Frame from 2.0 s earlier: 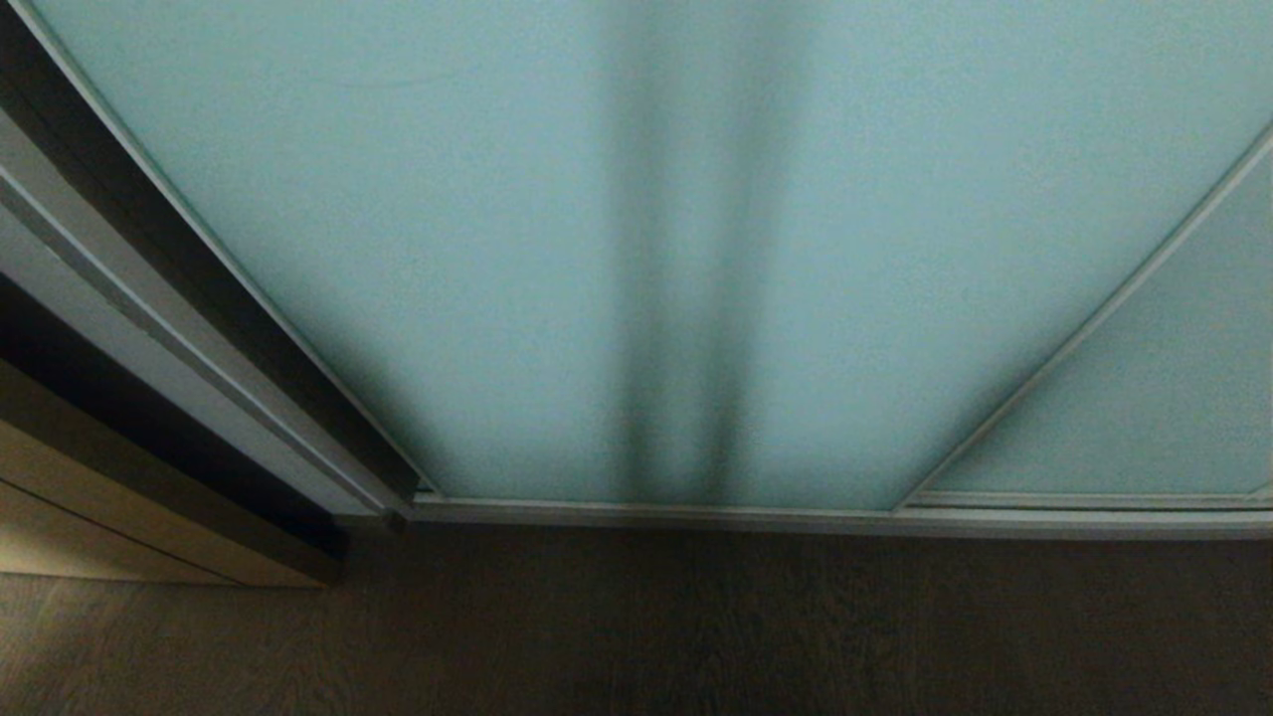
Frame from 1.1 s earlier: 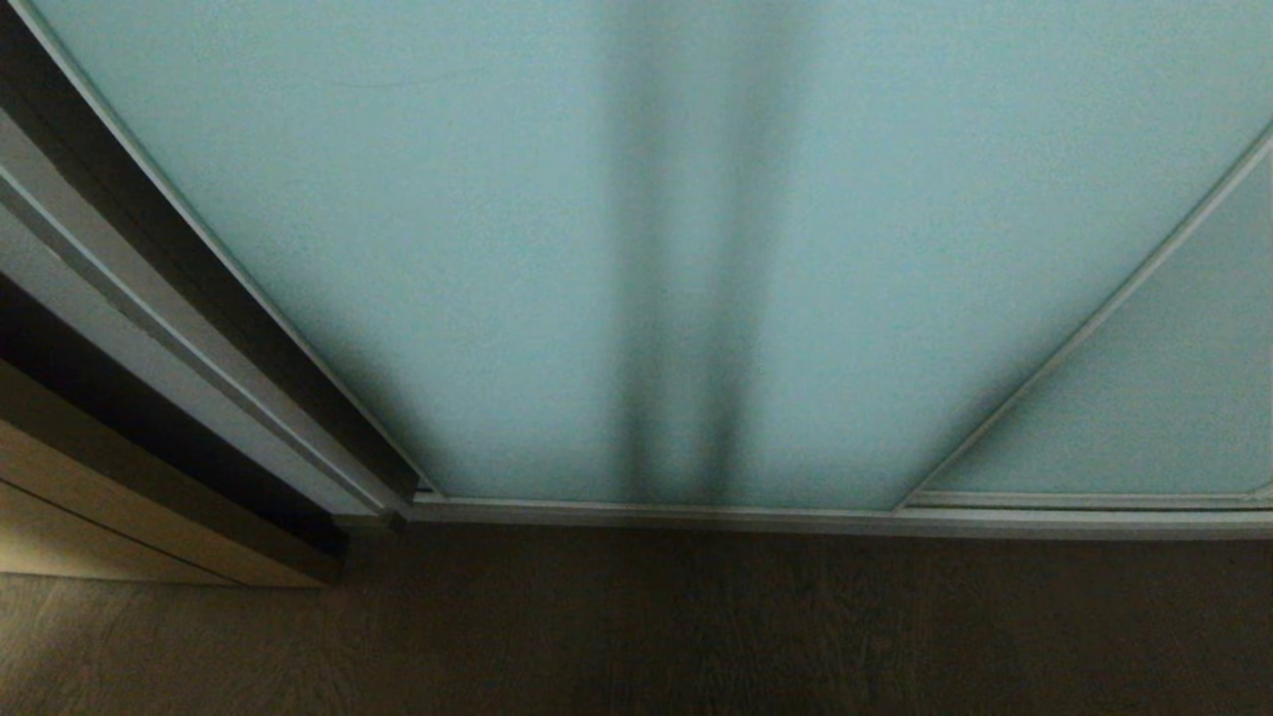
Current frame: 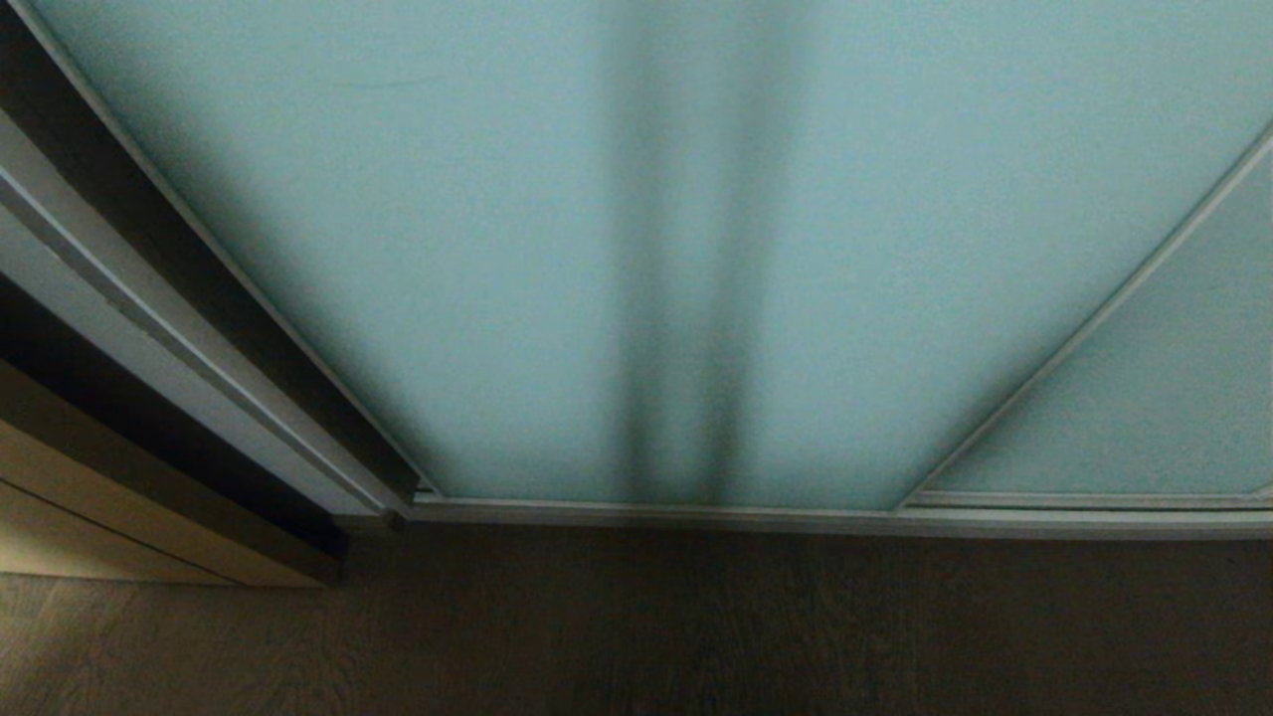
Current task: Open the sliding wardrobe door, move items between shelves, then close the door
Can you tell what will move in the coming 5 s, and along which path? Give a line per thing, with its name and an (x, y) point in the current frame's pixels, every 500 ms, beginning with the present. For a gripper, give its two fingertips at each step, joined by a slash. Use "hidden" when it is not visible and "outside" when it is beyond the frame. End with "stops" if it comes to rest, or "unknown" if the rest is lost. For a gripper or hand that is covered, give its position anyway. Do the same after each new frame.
frosted glass sliding door: (658, 223) (658, 223) (658, 223) (658, 223) (658, 223) (658, 223) (658, 223) (660, 223) (672, 223) (718, 227) (806, 233)
left gripper: outside outside outside outside outside outside outside outside (6, 18)/(92, 62) (46, 16)/(156, 78) (135, 16)/(264, 98)

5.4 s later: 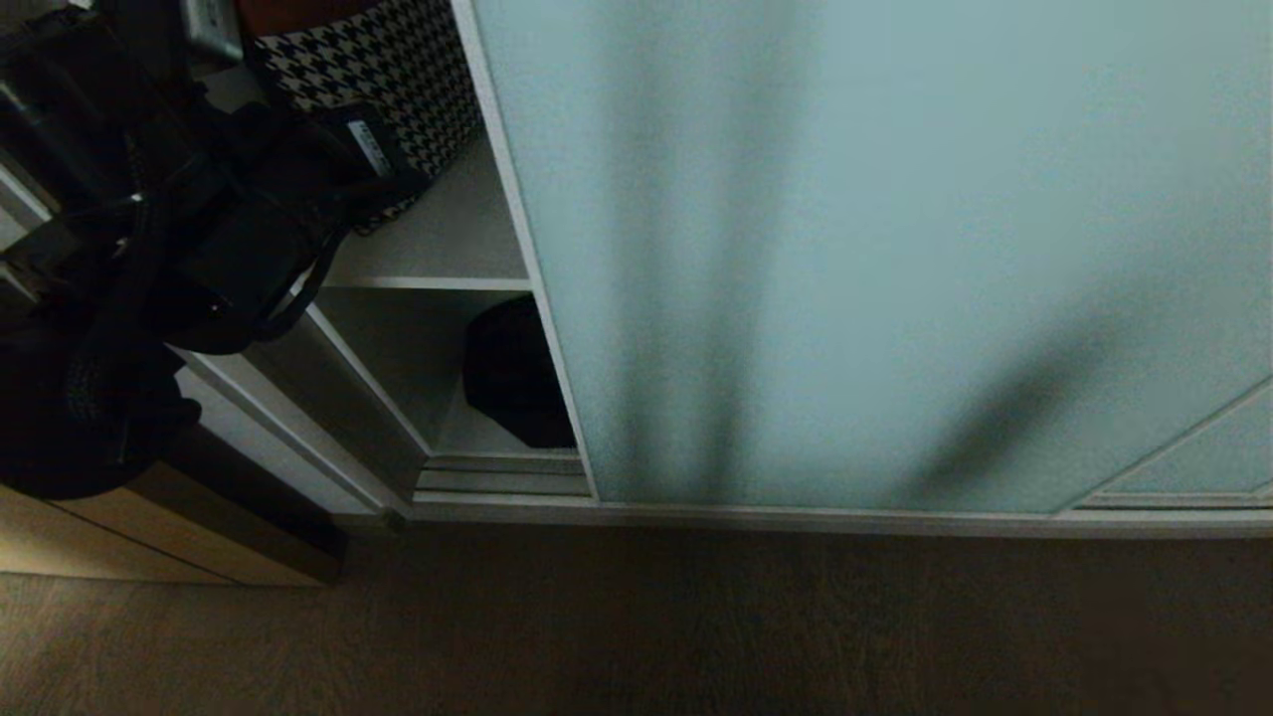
frosted glass sliding door: (877, 239) (959, 251) (1026, 264) (1065, 289) (1104, 314) (1135, 339) (1146, 363) stops
left gripper: (207, 16)/(350, 113) (116, 94)/(321, 215) (0, 368)/(121, 404) outside outside outside outside outside outside outside outside

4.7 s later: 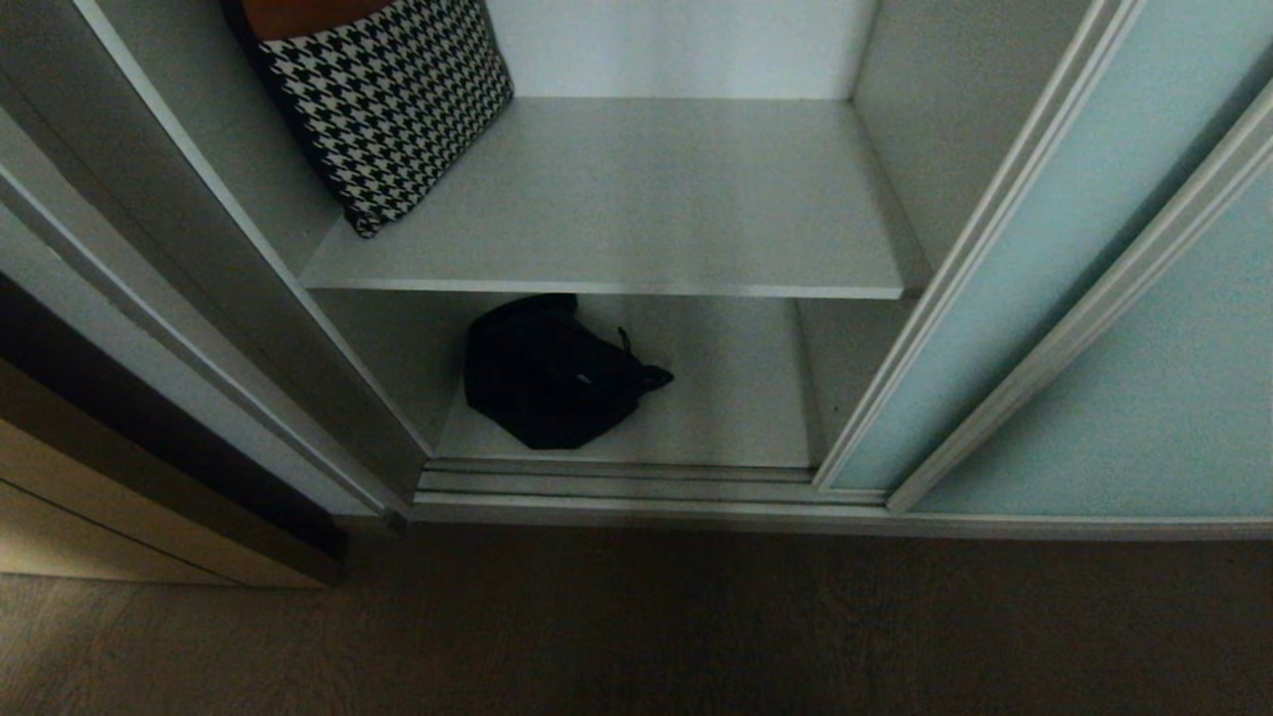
black fabric bag: (553, 374) (553, 374) (553, 373) (551, 369) (550, 364) (547, 353) (539, 318) (528, 278) (515, 236) (508, 215) (507, 213)

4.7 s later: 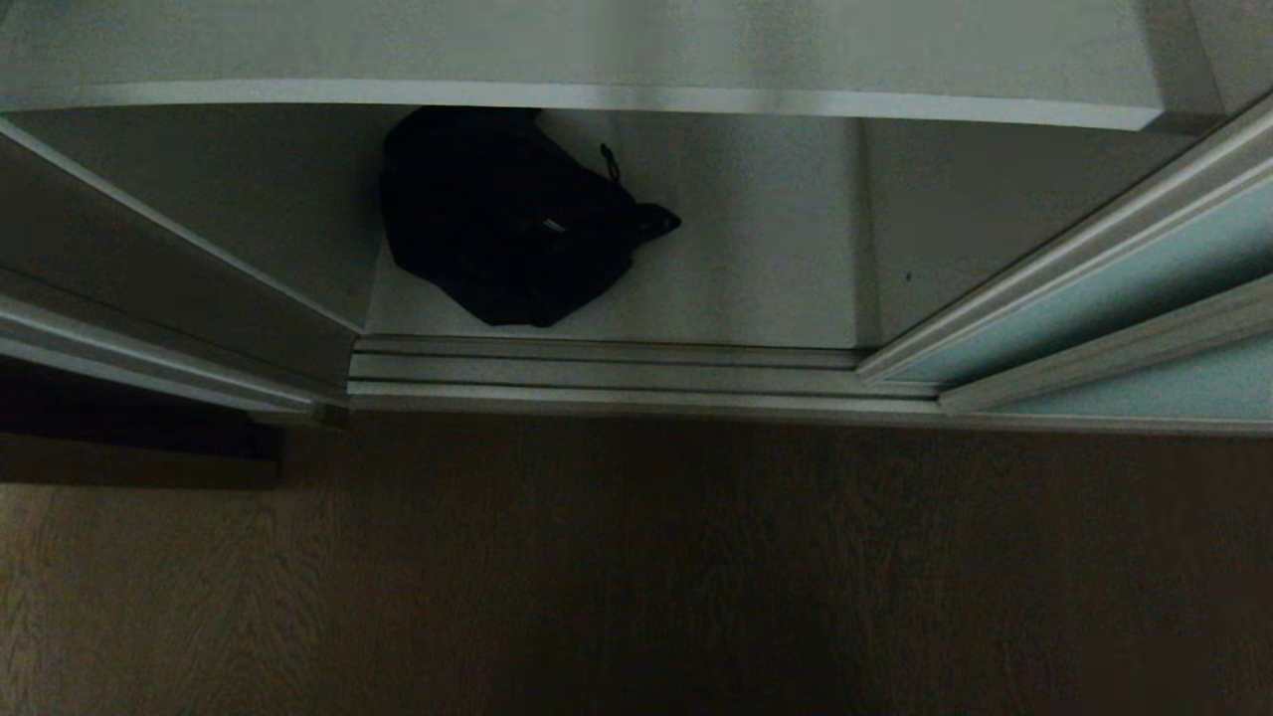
left gripper: outside outside outside outside (309, 389)/(425, 423) (353, 321)/(464, 351) (385, 271)/(496, 307) (412, 258)/(517, 296) (421, 248)/(522, 288) (428, 247)/(527, 285) (436, 252)/(522, 288)

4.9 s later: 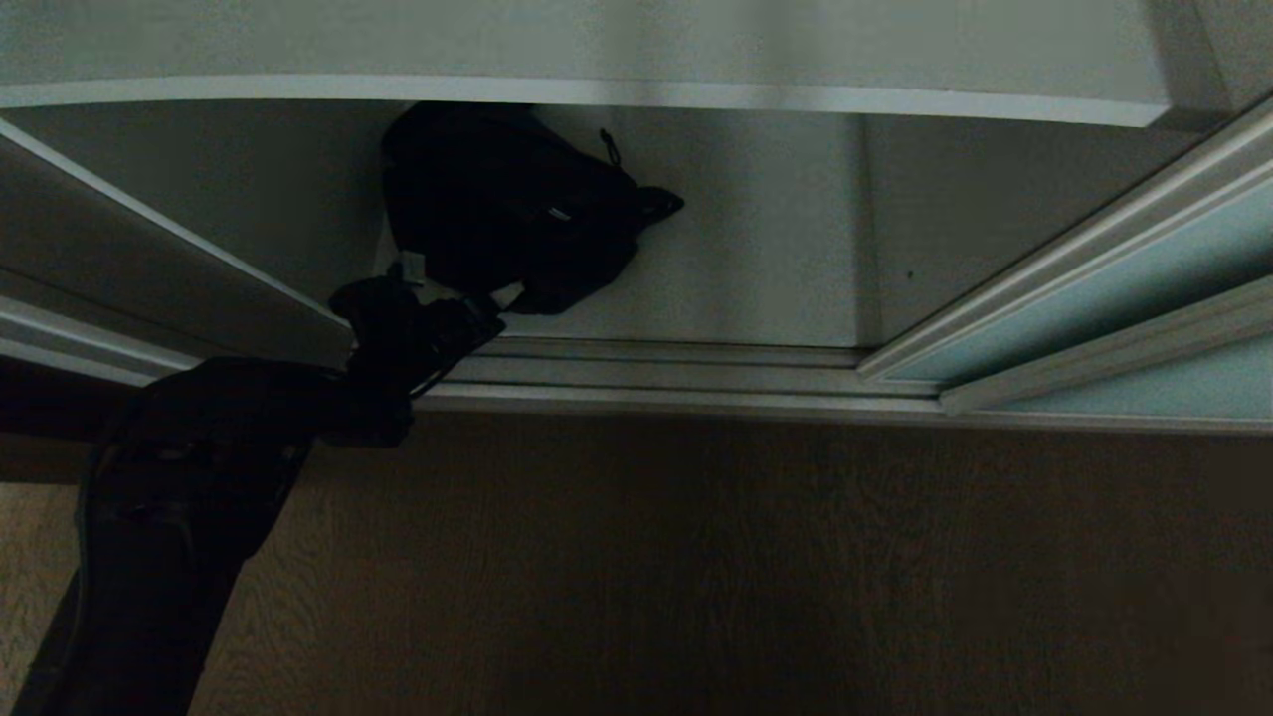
black fabric bag: (513, 207) (513, 212) (532, 236) (540, 259) (527, 280) (501, 320) (417, 317) (325, 255) (289, 186) (338, 160) (388, 135)
left gripper: (434, 249)/(523, 286) (452, 271)/(512, 301) (470, 278)/(530, 312) (475, 283)/(536, 319) (455, 285)/(514, 323) (408, 289)/(464, 325) (296, 237)/(340, 271) (215, 183)/(249, 215) outside outside outside

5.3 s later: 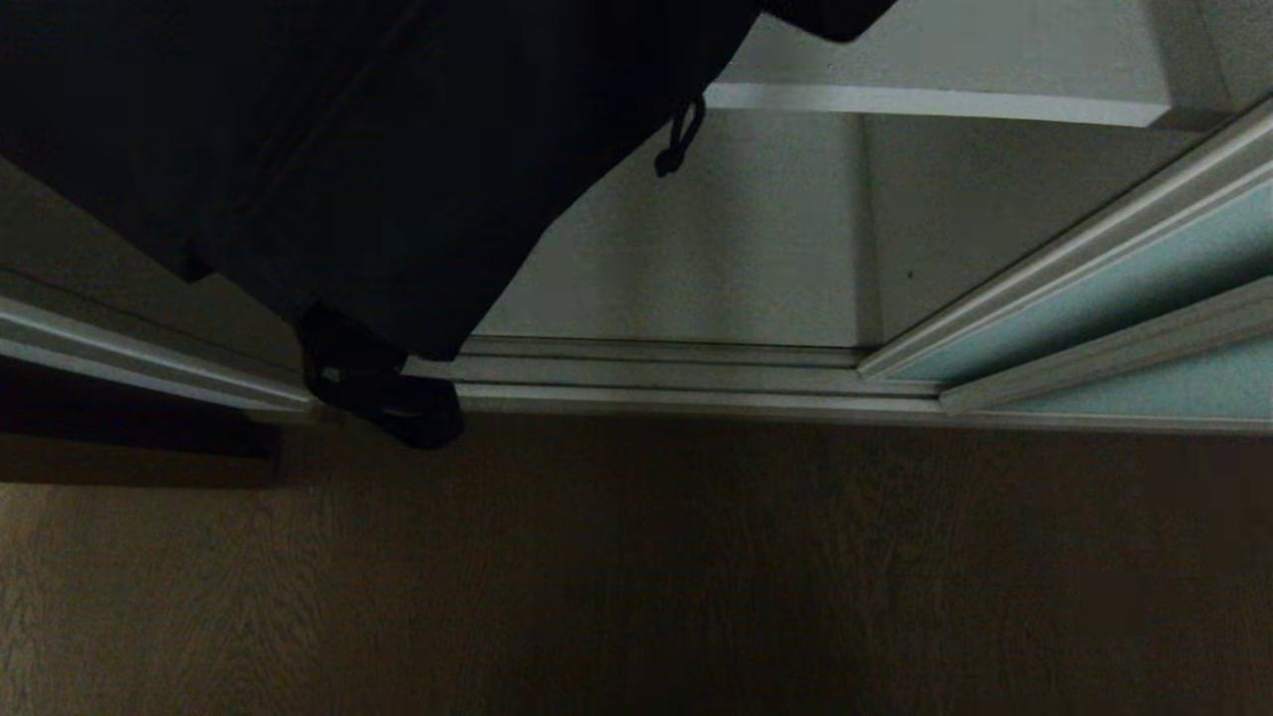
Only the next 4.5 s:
frosted glass sliding door: (1164, 370) (1164, 370) (1164, 370) (1164, 370) (1162, 394) (1151, 479) (1139, 550) stops
black fabric bag: (366, 129) (365, 96) (388, 103) (388, 107) (370, 115) (324, 131) (291, 141) (286, 133) (286, 103) (289, 96)

